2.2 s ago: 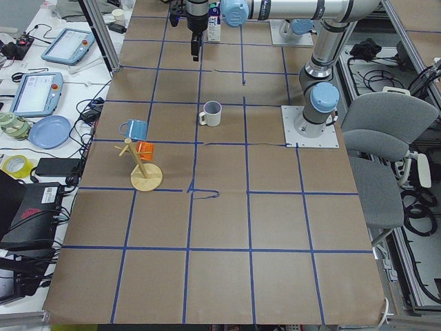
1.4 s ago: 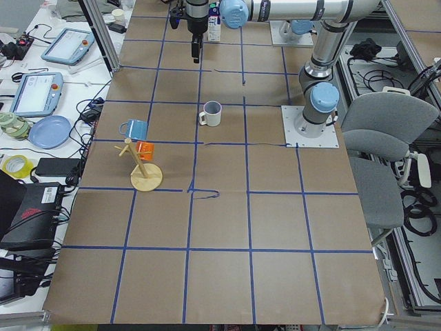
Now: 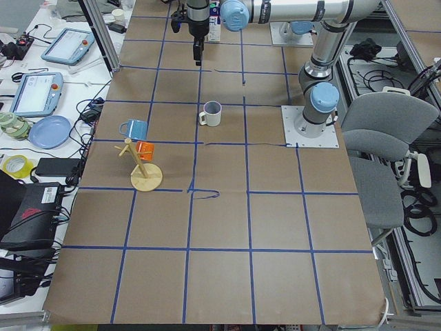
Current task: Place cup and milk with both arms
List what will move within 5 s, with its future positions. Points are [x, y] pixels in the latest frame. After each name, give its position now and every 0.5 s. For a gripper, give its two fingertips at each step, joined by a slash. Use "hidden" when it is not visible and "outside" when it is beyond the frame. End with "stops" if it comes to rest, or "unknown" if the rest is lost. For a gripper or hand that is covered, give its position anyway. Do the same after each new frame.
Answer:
white mug: [212, 114] [212, 114] [212, 114] [212, 114] [212, 114] [211, 114] [210, 113] [204, 103] [195, 88] [186, 73] [188, 67]
robot's left gripper: [199, 66]/[202, 51] [201, 77]/[202, 62] [207, 100]/[205, 84] [211, 113]/[209, 98] [216, 122]/[213, 108] [216, 124]/[213, 110] [215, 118]/[214, 115] [209, 111]/[208, 111] [195, 91]/[195, 91] [191, 72]/[191, 71] [194, 62]/[193, 62]

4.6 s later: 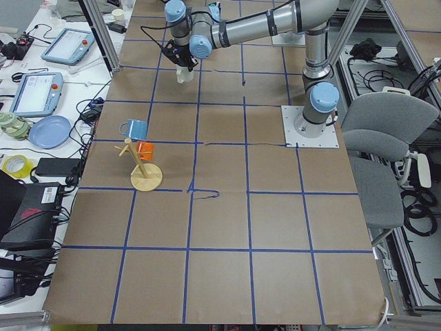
white mug: [185, 71] [189, 67] [193, 63] stops
blue and white milk carton: [214, 23] [214, 23] [214, 23] [214, 23] [214, 23] [214, 23] [214, 23] [210, 24] [198, 27] [189, 31] [192, 41]
robot's left gripper: [192, 70]/[191, 70] [194, 62]/[194, 61] [199, 61]/[199, 60] [201, 62]/[199, 61] [204, 60]/[193, 55] [198, 60]/[187, 51] [191, 65]/[183, 52] [186, 75]/[183, 61] [189, 71]/[187, 58] [197, 69]/[194, 55] [202, 72]/[199, 58]
robot's right gripper: outside outside outside outside outside [212, 8]/outside [216, 12]/[217, 5] [215, 10]/[216, 6] [203, 7]/[204, 4] [192, 19]/[193, 15] [195, 32]/[197, 27]

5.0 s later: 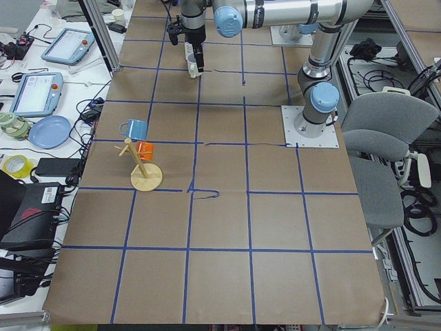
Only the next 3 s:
robot's left gripper: [201, 72]/[198, 58] [208, 67]/[205, 53] [212, 64]/[209, 50] [211, 67]/[208, 53] stops
robot's right gripper: [195, 31]/[196, 27] [197, 35]/[198, 31] [194, 29]/[196, 20] outside outside stops

